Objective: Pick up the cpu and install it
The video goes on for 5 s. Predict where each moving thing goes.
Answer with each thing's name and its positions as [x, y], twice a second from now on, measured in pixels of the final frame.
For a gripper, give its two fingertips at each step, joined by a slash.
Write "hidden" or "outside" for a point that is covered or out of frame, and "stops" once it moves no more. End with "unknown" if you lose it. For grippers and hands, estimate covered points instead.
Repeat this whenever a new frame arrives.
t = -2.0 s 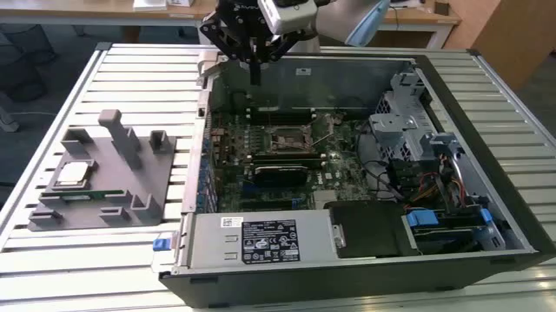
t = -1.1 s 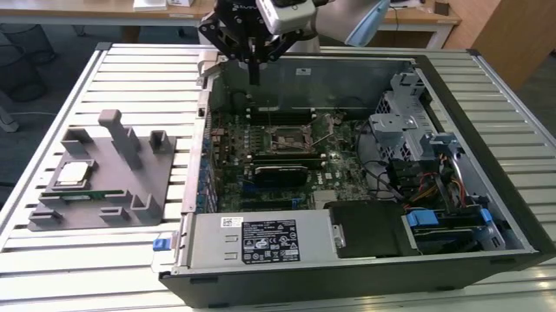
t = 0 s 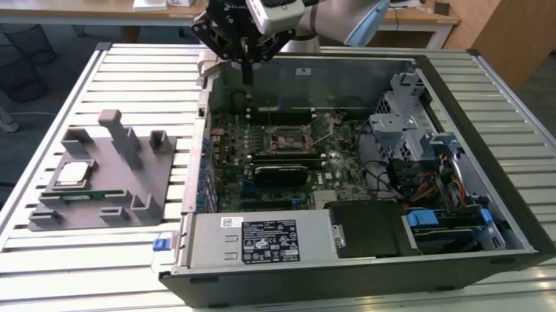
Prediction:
gripper: [249, 90]/[249, 90] [247, 90]/[246, 90] [244, 90]/[244, 90] [242, 91]/[242, 91] [241, 91]/[240, 91] [239, 91]/[238, 91] [237, 91]/[236, 91] [235, 91]/[234, 91] [232, 91]/[232, 91] [230, 91]/[229, 91] [227, 91]/[227, 91]

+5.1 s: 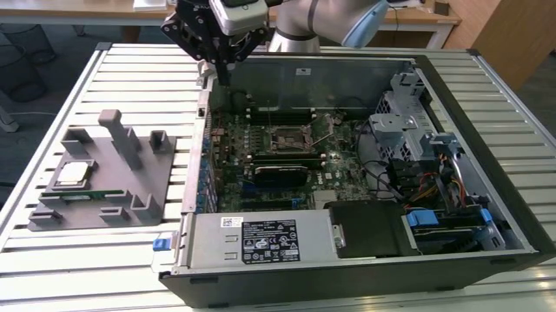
gripper: [227, 91]/[226, 91] [224, 91]/[224, 91] [221, 91]/[221, 91] [219, 92]/[218, 92] [216, 92]/[216, 92] [214, 92]/[214, 92] [212, 92]/[211, 92] [209, 92]/[209, 92] [207, 92]/[206, 92] [204, 92]/[204, 92] [202, 92]/[202, 92]

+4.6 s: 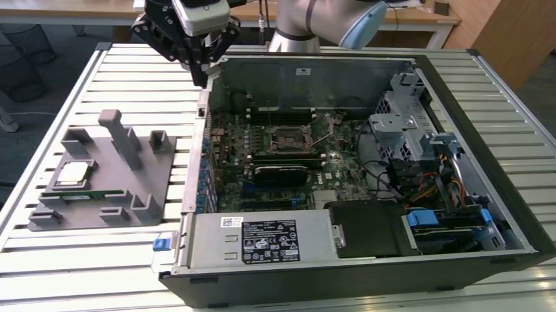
gripper: [204, 92]/[203, 92] [201, 92]/[201, 92] [199, 93]/[199, 93] [197, 93]/[196, 93] [194, 93]/[193, 93] [191, 93]/[191, 93] [189, 93]/[188, 93] [187, 93]/[186, 93] [184, 93]/[184, 93] [182, 93]/[182, 93] [180, 93]/[179, 93]

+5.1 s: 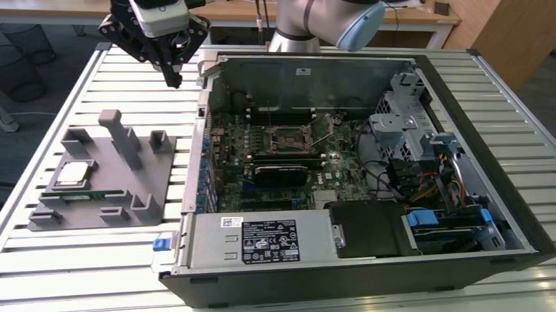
gripper: [179, 94]/[179, 94] [177, 94]/[176, 94] [174, 94]/[174, 94] [171, 94]/[171, 94] [168, 94]/[168, 94] [163, 94]/[163, 94] [154, 94]/[154, 94] [142, 94]/[142, 94] [132, 95]/[132, 95] [124, 95]/[124, 95] [118, 95]/[117, 95]

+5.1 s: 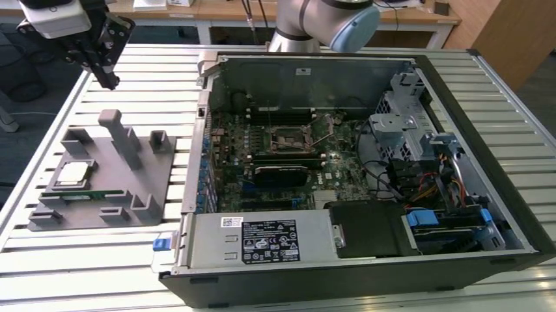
gripper: [116, 95]/[116, 95] [110, 96]/[109, 96] [103, 96]/[103, 96] [96, 97]/[96, 97] [84, 97]/[84, 97] [71, 99]/[71, 99] [58, 103]/[57, 103] [48, 106]/[47, 106] [41, 107]/[41, 107] [37, 107]/[36, 107] [36, 108]/[35, 108]

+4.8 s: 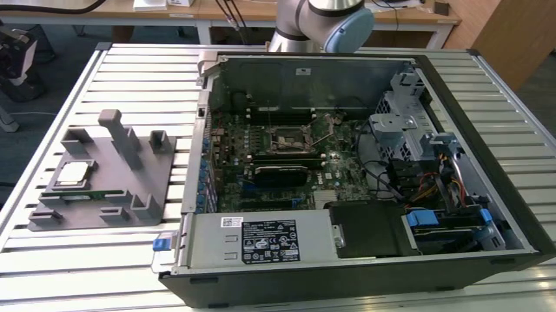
gripper: [36, 108]/[36, 108] [35, 108]/[35, 108] [35, 108]/[35, 108] [36, 110]/[36, 110] [37, 111]/[36, 111] [39, 112]/[33, 112] [47, 114]/[25, 114] [52, 117]/[23, 118] [55, 121]/[25, 122] [55, 126]/[25, 126] [59, 129]/[25, 129]

